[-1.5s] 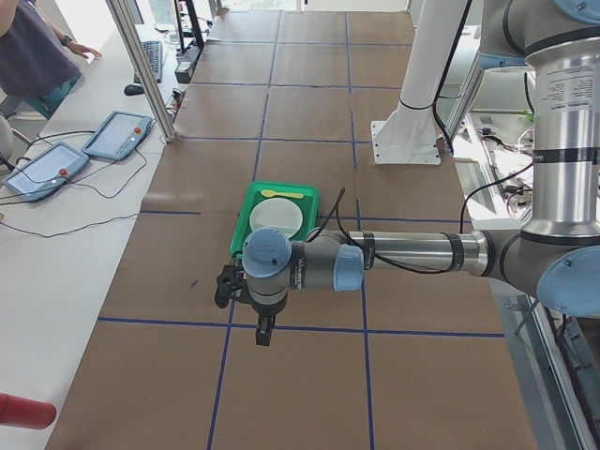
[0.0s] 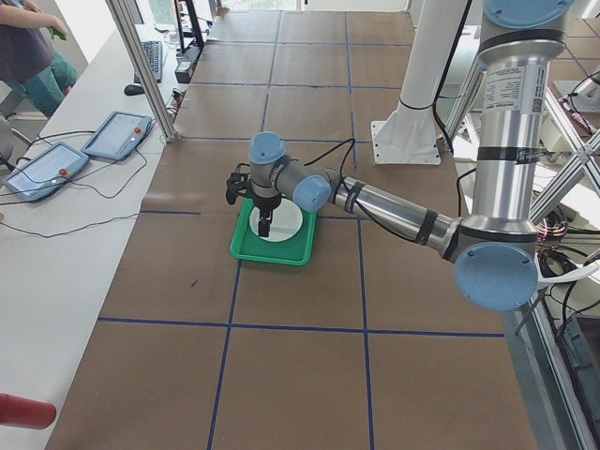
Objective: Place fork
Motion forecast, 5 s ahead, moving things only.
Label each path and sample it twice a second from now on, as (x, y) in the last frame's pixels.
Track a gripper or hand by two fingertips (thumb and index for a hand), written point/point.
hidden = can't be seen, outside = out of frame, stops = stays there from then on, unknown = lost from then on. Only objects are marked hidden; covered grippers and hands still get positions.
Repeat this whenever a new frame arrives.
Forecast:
pale green plastic fork: (275, 230) (275, 230) (275, 230) (275, 230) (275, 230) (275, 229) (276, 224) (274, 232) (272, 239) (271, 246) (271, 249)
black robot gripper: (263, 236)/(264, 232) (266, 236)/(267, 231) (268, 235)/(269, 230) (270, 235)/(270, 229) (271, 234)/(271, 229) (272, 232)/(272, 228) (272, 226)/(273, 223) (270, 234)/(271, 230) (269, 241)/(270, 238) (266, 247)/(266, 243) (255, 254)/(256, 249)
human hand on the right: (43, 15)/(49, 21) (45, 16)/(51, 21) (46, 17)/(53, 21) (50, 21)/(57, 25) (55, 29)/(63, 34) (60, 36)/(67, 42) (58, 35)/(67, 41) (57, 37)/(66, 44) stops

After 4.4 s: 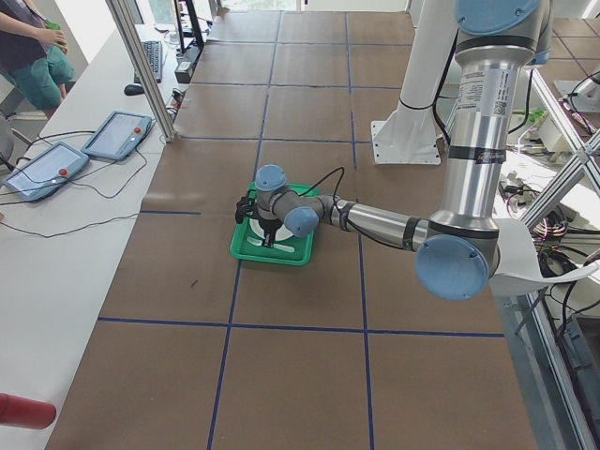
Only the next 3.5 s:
black robot gripper: (268, 247)/(269, 243) (259, 249)/(260, 245) (245, 272)/(247, 267) (232, 297)/(233, 292) (250, 320)/(251, 315) (268, 344)/(269, 338) (271, 350)/(272, 344) (270, 352)/(271, 346)

